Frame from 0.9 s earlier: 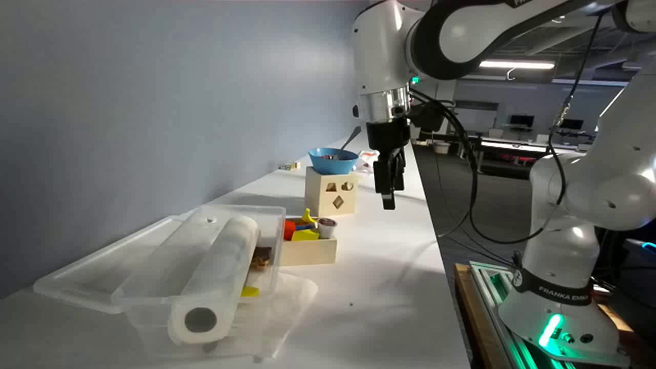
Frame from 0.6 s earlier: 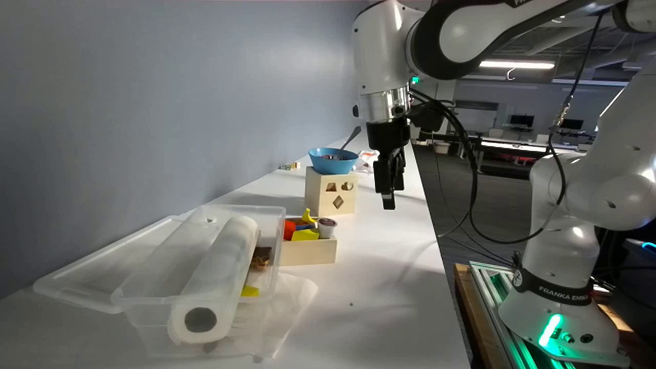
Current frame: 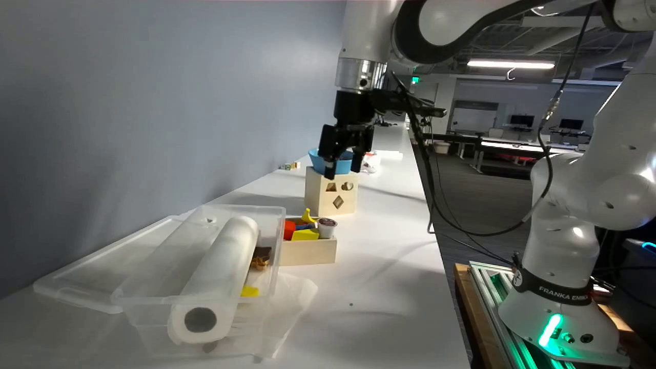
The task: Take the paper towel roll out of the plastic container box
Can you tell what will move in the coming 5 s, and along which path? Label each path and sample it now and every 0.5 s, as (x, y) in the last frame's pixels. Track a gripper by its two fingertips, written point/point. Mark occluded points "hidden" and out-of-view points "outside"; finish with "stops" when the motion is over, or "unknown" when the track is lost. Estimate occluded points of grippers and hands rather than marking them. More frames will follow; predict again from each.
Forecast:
white paper towel roll: (217, 277) (217, 277) (217, 277) (217, 277) (217, 277) (217, 277) (217, 277) (217, 277) (217, 277) (216, 276) (215, 260)
gripper: (354, 172)/(331, 178) (314, 166)/(281, 162) (305, 169)/(268, 162) (275, 194)/(236, 182) (270, 197)/(232, 186) (270, 206)/(233, 196) (274, 205)/(237, 197) (269, 210)/(232, 203) (261, 222)/(224, 216) (259, 238)/(222, 235) (250, 239)/(226, 238)

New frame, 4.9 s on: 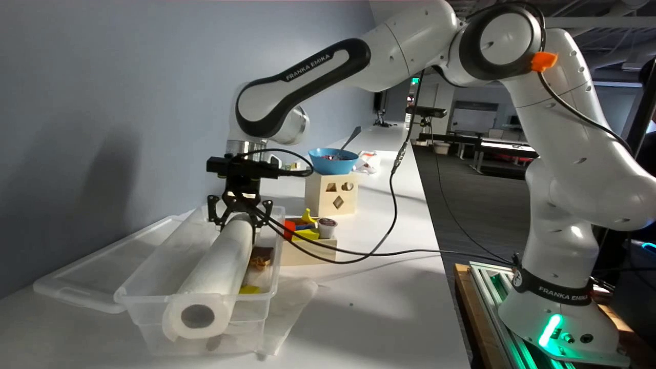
white paper towel roll: (214, 275) (218, 220) (221, 165) (250, 89) (277, 99) (281, 144) (276, 171) (281, 176) stops
gripper: (253, 242)/(225, 241) (236, 219)/(221, 219) (230, 133)/(214, 129) (261, 36)/(247, 30) (291, 55)/(280, 52) (303, 103)/(293, 101) (290, 133)/(280, 131) (296, 136)/(286, 135) (297, 141)/(284, 140) (300, 133)/(271, 130) (297, 125)/(265, 115)

